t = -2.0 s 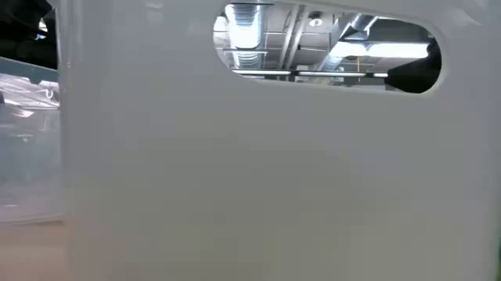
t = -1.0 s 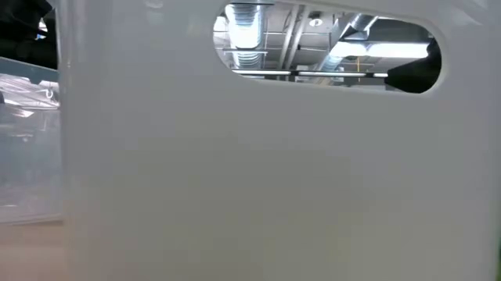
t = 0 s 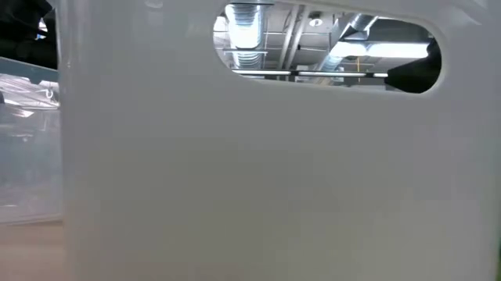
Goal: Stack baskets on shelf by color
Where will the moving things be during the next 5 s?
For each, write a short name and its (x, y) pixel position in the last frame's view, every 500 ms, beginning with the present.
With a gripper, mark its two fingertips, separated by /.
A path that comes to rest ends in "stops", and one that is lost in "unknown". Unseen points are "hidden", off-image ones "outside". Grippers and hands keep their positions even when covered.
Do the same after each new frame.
robot's left gripper: (134, 90)/(131, 68) (135, 88)/(133, 66) (135, 94)/(139, 70) (138, 77)/(139, 52) outside (129, 1)/outside (131, 10)/outside (132, 10)/outside (132, 13)/outside (132, 16)/outside (131, 26)/(129, 1)
robot's right gripper: (386, 77)/(383, 84) (386, 77)/(383, 84) (386, 75)/(383, 84) (385, 69)/(382, 80) (375, 40)/(376, 50) (344, 103)/(352, 108) (324, 146)/(344, 154) (331, 175)/(343, 178) (328, 114)/(328, 114) (268, 82)/(268, 82) (225, 110)/(226, 110)

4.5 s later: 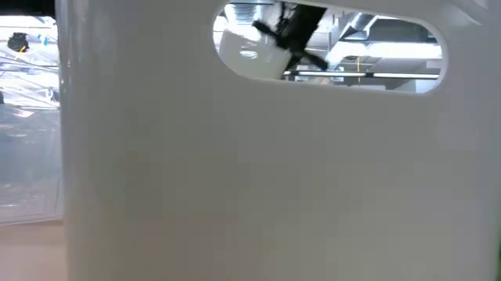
robot's left gripper: (132, 16)/outside (131, 26)/(129, 1) (131, 31)/(130, 6) (131, 32)/(130, 7) (131, 32)/(130, 7) (131, 33)/(131, 8) (131, 34)/(130, 9) (131, 39)/(131, 14) (131, 43)/(132, 18) (131, 50)/(133, 26) (129, 54)/(132, 31)
robot's right gripper: (268, 82)/(268, 82) (225, 110)/(226, 110) (226, 137)/(226, 137) (224, 135)/(231, 138) (222, 126)/(237, 132) (247, 120)/(256, 120) (226, 133)/(229, 134) (216, 117)/(218, 118) (301, 49)/(310, 55) (491, 55)/outside outside

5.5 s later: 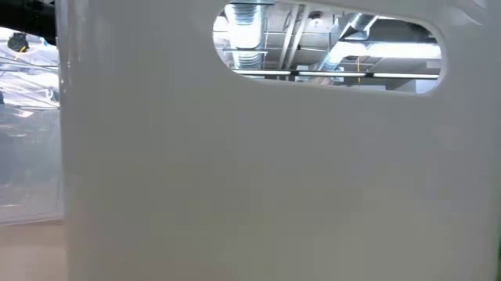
white plastic basket: hidden hidden hidden hidden (341, 63) (271, 35) hidden hidden hidden hidden hidden
robot's right gripper: outside (435, 138)/(476, 127) (397, 165)/(436, 162) (414, 171)/(417, 171) (370, 80)/(370, 80) (245, 75)/(245, 75) (215, 111)/(215, 111) (215, 120)/(216, 121) (215, 122)/(223, 125) (215, 108)/(232, 115) (263, 55)/(280, 64)

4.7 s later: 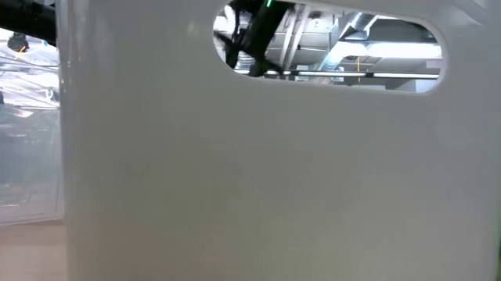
white plastic basket: hidden hidden hidden hidden hidden (198, 134) (198, 134) (200, 134) (209, 134) (218, 134) (218, 134)
white plastic basket: hidden hidden hidden hidden hidden (198, 130) (198, 130) (200, 130) (209, 129) (218, 129) (218, 129)
white plastic basket: (280, 144) (280, 144) (280, 144) (280, 144) (352, 129) (276, 4) (241, 53) (221, 76) (218, 94) (219, 108) (220, 117)
robot's left gripper: (128, 61)/(132, 38) (129, 60)/(133, 36) (128, 65)/(132, 40) (127, 67)/(132, 43) (126, 69)/(132, 45) (126, 70)/(132, 47) (124, 74)/(131, 52) (119, 77)/(127, 56) stops
robot's right gripper: (223, 81)/(240, 89) (273, 34)/(295, 46) (334, 74)/(373, 84) (299, 160)/(333, 166) (308, 165)/(310, 165) (276, 44)/(276, 44) (248, 68)/(248, 68) (226, 86)/(226, 86) (224, 102)/(225, 103) (226, 104)/(233, 109) (233, 92)/(240, 98)

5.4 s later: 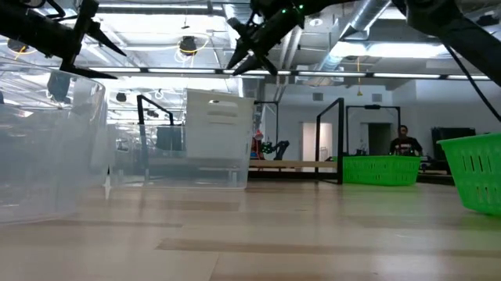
white plastic basket: (218, 134) (215, 134) (214, 134) (214, 134) (189, 134) (180, 134) stops
white plastic basket: (218, 129) (216, 129) (215, 129) (215, 129) (189, 129) (180, 130) stops
white plastic basket: (220, 117) (217, 119) (217, 119) (217, 119) (190, 122) (179, 123) stops
clear plastic bin: (179, 157) (179, 157) (179, 157) (179, 157) (179, 157) (179, 157) (179, 157) (184, 157) (186, 157) (186, 157) (192, 156)
robot's right gripper: (227, 70)/(233, 76) (210, 100)/(217, 106) (243, 70)/(249, 76) (261, 122)/(268, 122) (213, 109)/(221, 113) (194, 86)/(200, 93) (233, 98)/(238, 104) (254, 137)/(265, 143) (220, 107)/(227, 110) (213, 137)/(215, 137) (226, 164)/(226, 163)

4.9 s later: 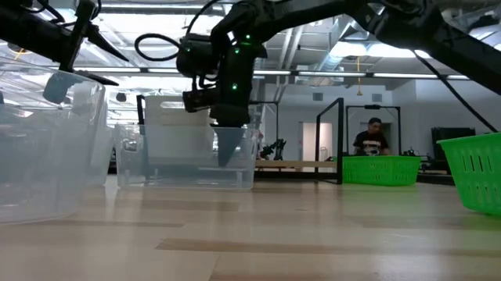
clear plastic bin: (186, 157) (213, 154) (252, 75) (264, 85) (258, 112) (250, 124) (245, 125) (238, 130) (237, 136) stops
robot's left gripper: (119, 84)/(128, 63) (119, 84)/(128, 63) (119, 84)/(129, 63) (119, 84)/(129, 63) (120, 84)/(129, 62) (120, 84)/(129, 62) (120, 84)/(129, 62) (120, 84)/(129, 62) (120, 84)/(129, 62) (114, 85)/(123, 70) (139, 76)/(139, 76)
robot's right gripper: (223, 165)/(224, 163) (258, 149)/(258, 149) (288, 71)/(288, 71) (290, 90)/(290, 90) (278, 118)/(278, 118) (273, 126)/(273, 126) (269, 125)/(269, 125) (261, 129)/(266, 131) (259, 128)/(269, 132) (254, 93)/(268, 100) (260, 68)/(271, 75)

